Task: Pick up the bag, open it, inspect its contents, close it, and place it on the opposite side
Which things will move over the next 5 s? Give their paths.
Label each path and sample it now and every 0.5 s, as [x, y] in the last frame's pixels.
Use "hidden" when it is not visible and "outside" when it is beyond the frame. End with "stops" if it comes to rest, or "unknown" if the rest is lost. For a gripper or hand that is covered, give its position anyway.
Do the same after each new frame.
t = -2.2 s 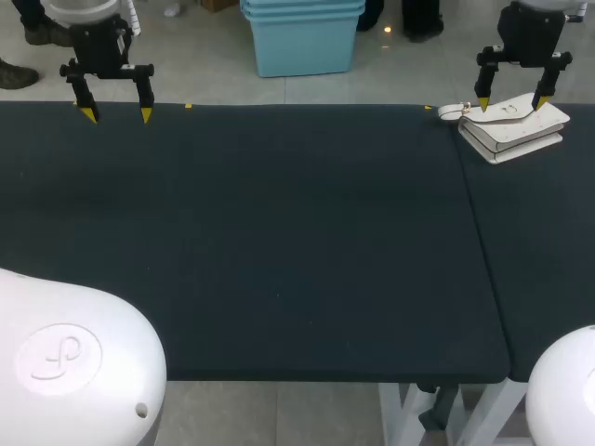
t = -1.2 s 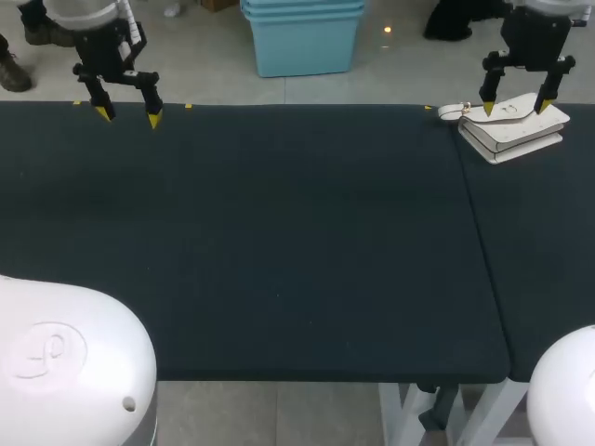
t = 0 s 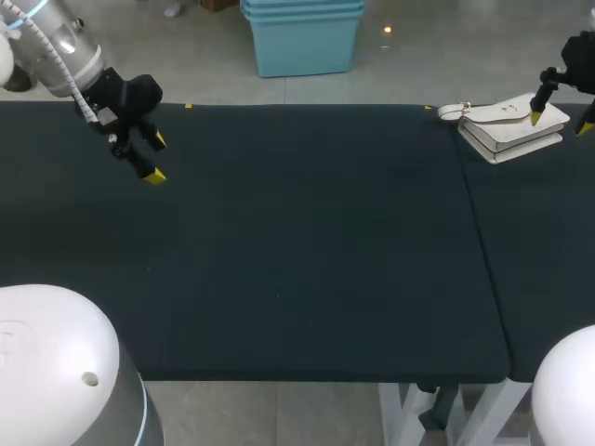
white handbag: [509, 127] [509, 127] [509, 127] [509, 127] [509, 127] [504, 128] [498, 129] [493, 130] stops
robot's left gripper: [158, 159] [172, 168] stops
robot's right gripper: [559, 125] [564, 130] [571, 125] [569, 116] [566, 111] [558, 114] [555, 115] [551, 118] [555, 112] [549, 114] [541, 120]

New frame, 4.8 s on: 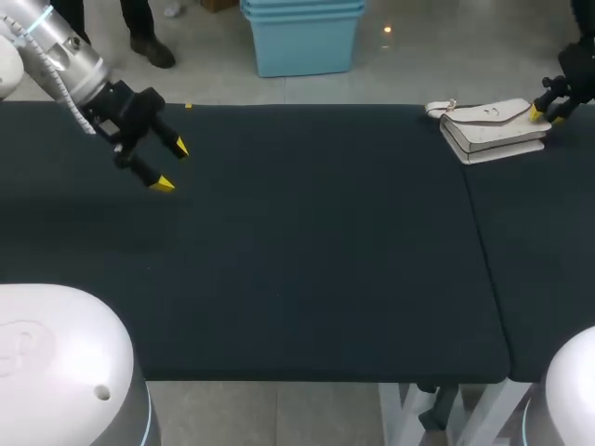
white handbag: [492, 130] [485, 132] [470, 139] [469, 140] [469, 140] [465, 141] [460, 146] [455, 150] [434, 164] [427, 168] [409, 175]
robot's right gripper: [543, 118] [536, 122] [521, 129] [522, 124] [521, 127] [512, 134] [509, 138] [502, 143] [482, 149] [475, 158] [472, 161]

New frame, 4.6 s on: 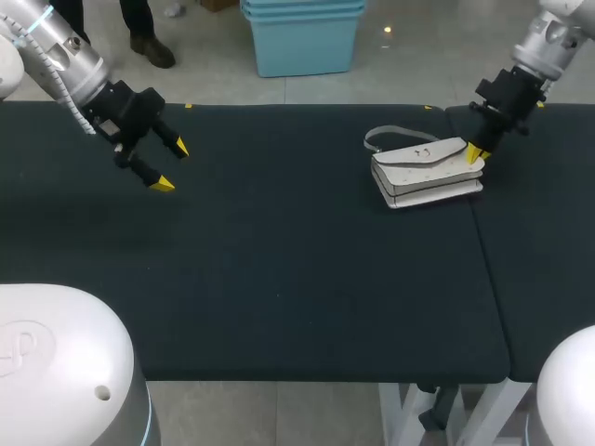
white handbag: [427, 169] [405, 176] [383, 183] [362, 186] [345, 189] [329, 193] [294, 203] [273, 205] [262, 204] [255, 204] [255, 204]
robot's right gripper: [475, 159] [464, 165] [430, 184] [410, 189] [398, 192] [379, 200] [343, 213] [322, 215] [310, 214] [302, 213] [316, 207]

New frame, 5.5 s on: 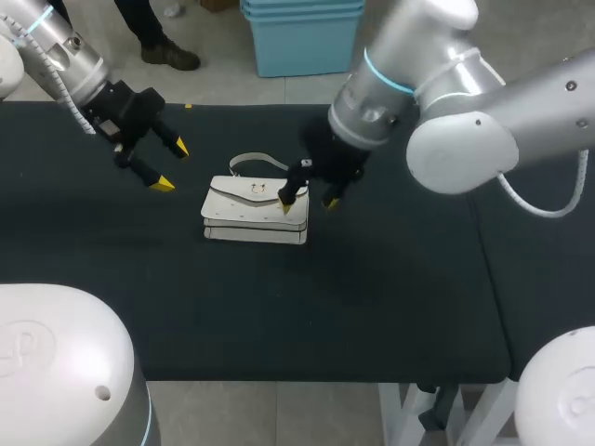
robot's left gripper: [174, 167] [174, 167] [191, 163] [205, 162] [208, 162] [219, 167] [226, 169] [228, 168] [231, 169] [234, 173] [226, 187]
robot's right gripper: [309, 204] [305, 203] [298, 198] [289, 215] [290, 223] [287, 222] [293, 214] [295, 210] [294, 212] [293, 221] [290, 222]

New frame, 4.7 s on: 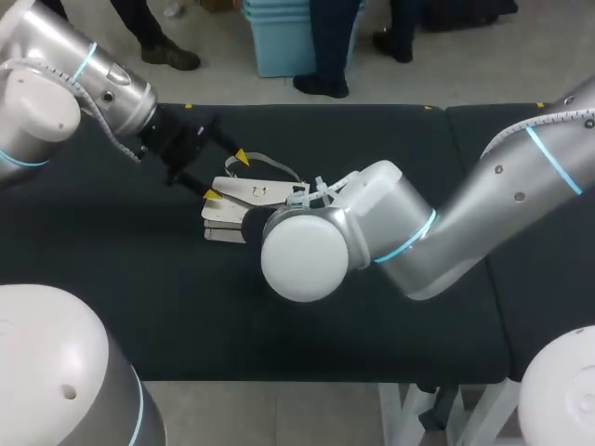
robot's left gripper: [230, 176] [228, 193] [236, 191] [238, 187] [238, 169] [235, 160] [236, 169] [244, 170] [250, 166] stops

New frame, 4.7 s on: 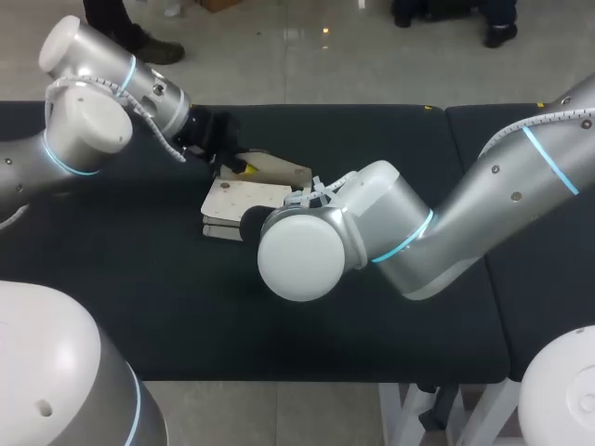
white handbag: [257, 200] [256, 198] [255, 197] [259, 189] [261, 182] [268, 172] stops
robot's left gripper: [253, 166] [254, 163] [252, 161] [256, 148] [256, 143] [260, 125] [260, 118] [256, 122] stops
robot's right gripper: [289, 222] [288, 221] [289, 203] [285, 181] [287, 175] [298, 151] [300, 136] [297, 140] [297, 153] [297, 163] [295, 176]

